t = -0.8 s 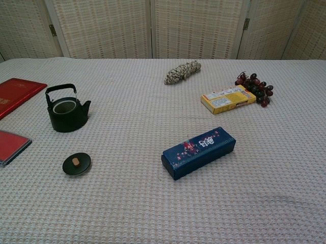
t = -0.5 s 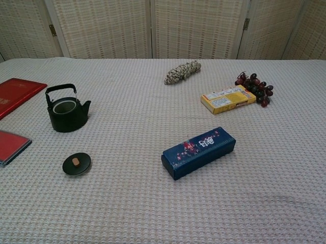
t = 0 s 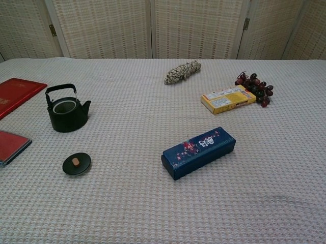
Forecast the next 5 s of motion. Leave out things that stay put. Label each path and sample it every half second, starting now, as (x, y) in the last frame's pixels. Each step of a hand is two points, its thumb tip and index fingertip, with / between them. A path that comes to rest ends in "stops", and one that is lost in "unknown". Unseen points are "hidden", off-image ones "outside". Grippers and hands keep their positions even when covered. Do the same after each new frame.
black teapot lid with wooden knob: (77, 164) (77, 164) (77, 164) (77, 164) (76, 165) (70, 144) (63, 122) (59, 103) (57, 101) (57, 102) (62, 103)
robot hand: outside (28, 150)/(63, 117) (47, 171)/(84, 139) (60, 176)/(92, 149) (63, 175)/(89, 156) (58, 155)/(82, 134) (54, 133)/(75, 112) (50, 113)/(68, 95) (48, 110)/(65, 94) (49, 110)/(64, 95) (52, 108)/(73, 88)

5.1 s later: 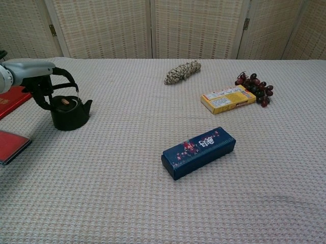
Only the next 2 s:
robot hand: (52, 108)/(75, 86) (39, 115)/(63, 89) (32, 124)/(56, 98) (33, 126)/(58, 102) (32, 109)/(52, 81)

